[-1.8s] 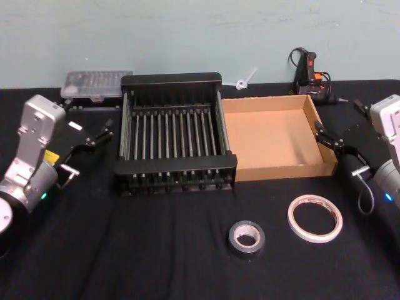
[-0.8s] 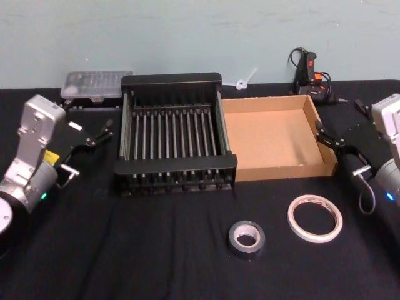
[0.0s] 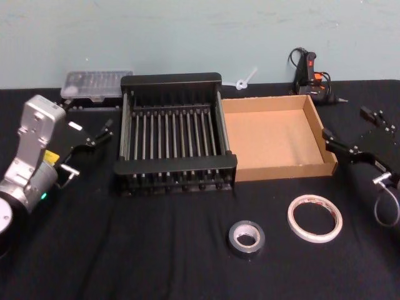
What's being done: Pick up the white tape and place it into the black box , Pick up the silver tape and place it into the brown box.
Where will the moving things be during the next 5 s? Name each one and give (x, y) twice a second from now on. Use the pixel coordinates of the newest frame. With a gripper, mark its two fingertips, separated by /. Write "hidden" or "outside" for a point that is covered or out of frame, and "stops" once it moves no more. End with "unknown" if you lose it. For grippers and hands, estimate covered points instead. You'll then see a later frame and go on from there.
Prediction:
robot's right gripper: (325, 130)/(360, 111) (328, 157)/(361, 136) (325, 189)/(357, 168) (319, 202)/(349, 182) (317, 205)/(346, 185) (315, 205)/(344, 186) (315, 206)/(344, 186) (315, 206)/(344, 187) (321, 202)/(338, 190) (329, 198)/(333, 195) (330, 197)/(333, 195)

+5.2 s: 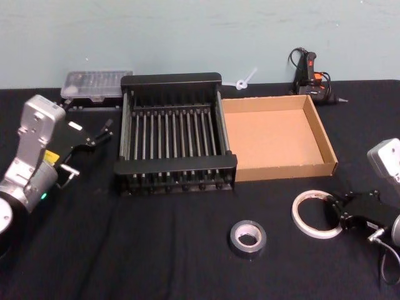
white tape roll: (319, 214) (317, 201) (300, 171) (272, 153) (245, 135) (224, 130) (205, 127) (194, 132) (195, 148) (195, 154) (195, 154)
robot's right gripper: (330, 197)/(333, 195) (330, 183)/(333, 181) (311, 153)/(314, 150) (285, 131)/(288, 129) (255, 115)/(258, 112) (227, 107)/(230, 104) (204, 108)/(207, 105) (203, 107)/(206, 105) (199, 110)/(209, 101) (192, 116)/(214, 95) (194, 116)/(220, 92)

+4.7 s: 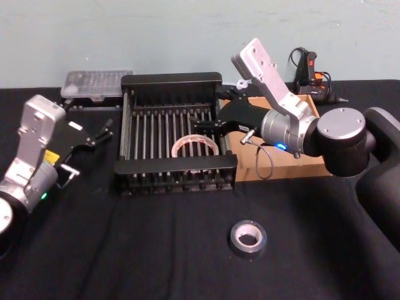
robot's right gripper: (191, 118)/(216, 94) (200, 112)/(227, 89) (231, 122)/(259, 99) (247, 166)/(274, 140) (251, 212)/(276, 185) (250, 233)/(273, 204) (248, 234)/(271, 206) (244, 235)/(267, 208) (244, 236)/(266, 209) (244, 236)/(266, 209) (246, 232)/(263, 212)

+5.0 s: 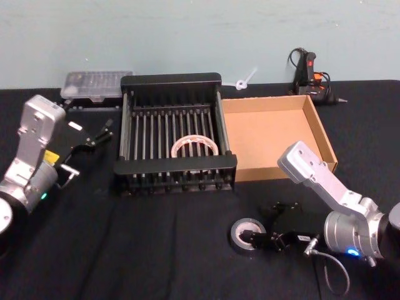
silver tape roll: (248, 237) (249, 235) (250, 235) (255, 229) (266, 199) (276, 170) (286, 145) (290, 137) (292, 138) (291, 148) (291, 148)
robot's right gripper: (246, 232)/(263, 212) (247, 231)/(262, 213) (249, 229)/(261, 215) (254, 223)/(258, 218) (255, 218)/(259, 213) (270, 171)/(275, 167) (294, 131)/(300, 128) (298, 124)/(303, 121) (298, 124)/(304, 121) (290, 127)/(308, 118) (284, 130)/(315, 115)

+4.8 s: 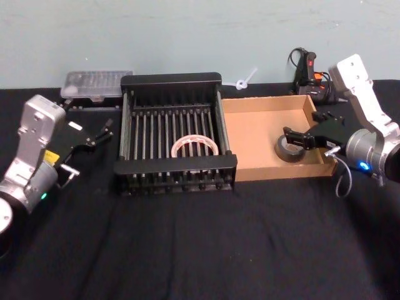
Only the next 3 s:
robot's right gripper: (287, 129)/(312, 116) (285, 129)/(316, 115) (288, 106)/(322, 93) (283, 118)/(320, 101) (286, 122)/(324, 107) stops

